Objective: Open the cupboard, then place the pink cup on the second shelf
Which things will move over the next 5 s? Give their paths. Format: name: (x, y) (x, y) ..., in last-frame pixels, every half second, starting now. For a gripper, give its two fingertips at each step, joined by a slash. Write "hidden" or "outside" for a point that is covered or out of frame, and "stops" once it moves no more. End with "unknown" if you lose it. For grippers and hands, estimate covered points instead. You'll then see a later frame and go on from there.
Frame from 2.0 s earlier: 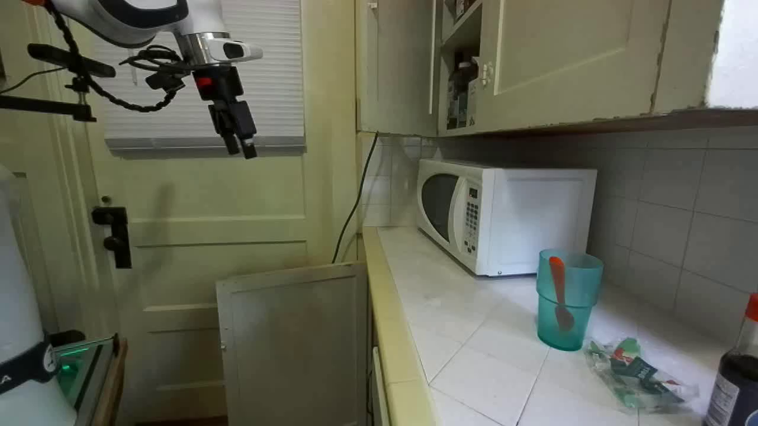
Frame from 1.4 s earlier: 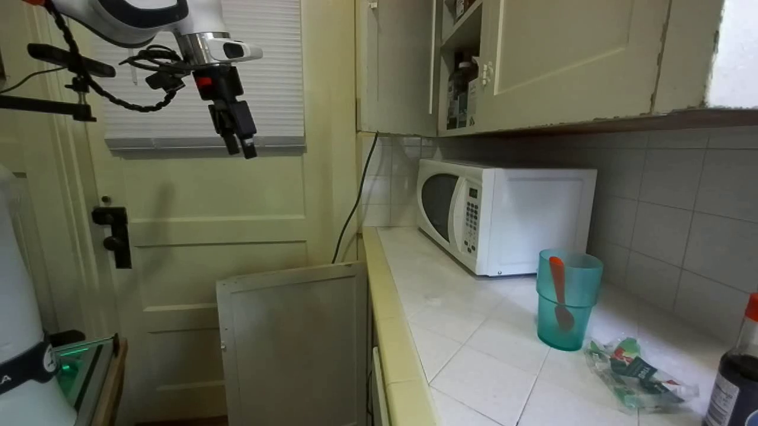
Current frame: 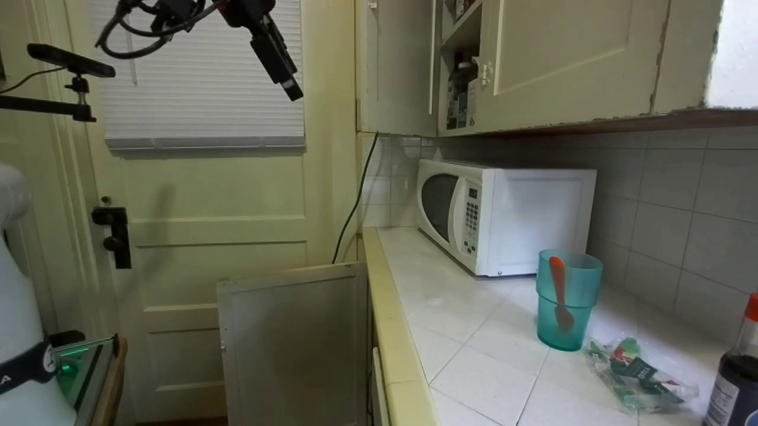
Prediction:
gripper: (300, 100)/(294, 78) (321, 9)/outside outside outside outside outside outside outside outside outside outside

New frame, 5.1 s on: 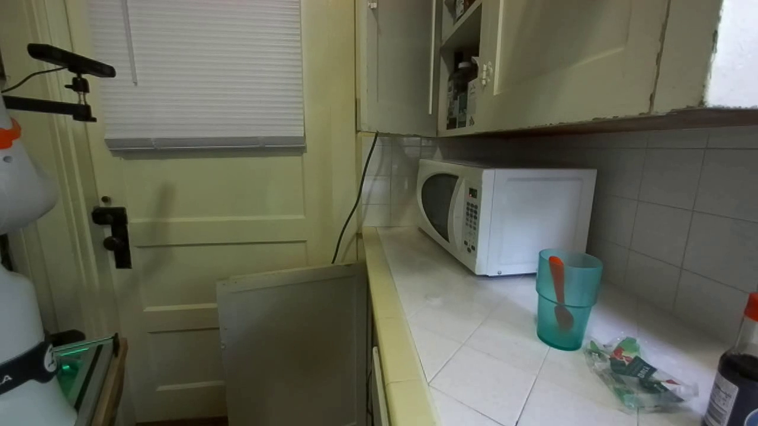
cream cupboard door: (573, 53) (573, 53) (572, 53) (519, 55) (466, 56) (420, 57) (402, 58) (398, 59) stops

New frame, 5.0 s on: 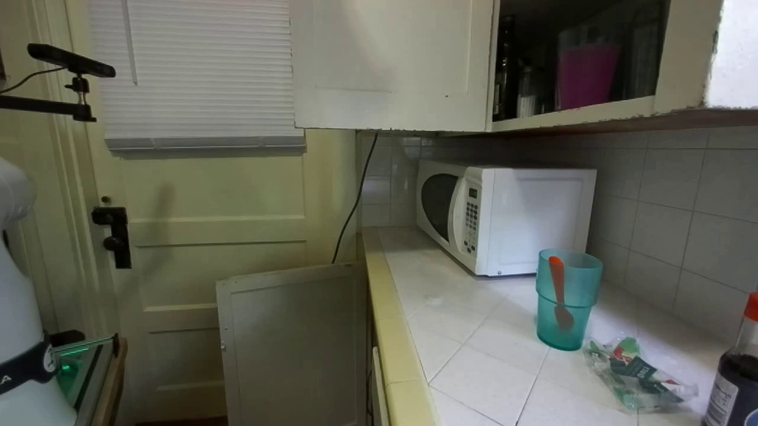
gripper: outside outside outside outside outside outside outside outside/(514, 1) (523, 17)/(499, 32) (503, 67)/(484, 70) (506, 107)/(492, 100)

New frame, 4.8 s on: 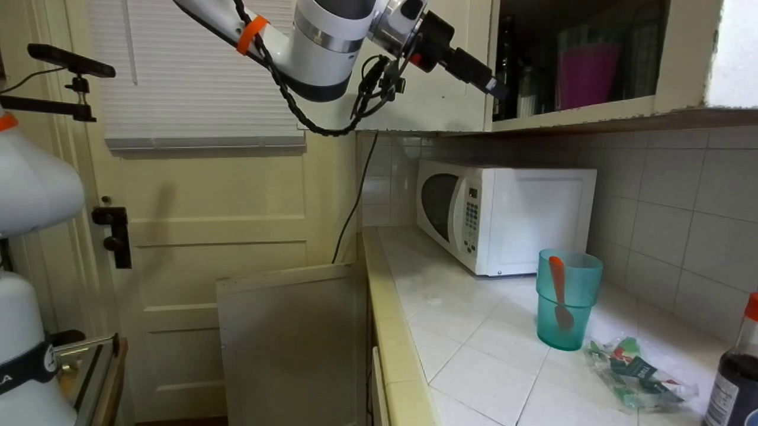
pink cup: (587, 77) (587, 77) (587, 77) (587, 77) (587, 77) (587, 77) (587, 77) (587, 76) (582, 72) (565, 57) hidden
gripper: (506, 94)/(491, 90) (527, 67)/(508, 72) (539, 38)/(514, 60) (543, 71)/(517, 88) (558, 85)/(535, 96) (572, 88)/(549, 96) (584, 88)/(559, 98) (591, 99)/(573, 105) (586, 95)/(568, 104) (564, 63)/(548, 76) outside

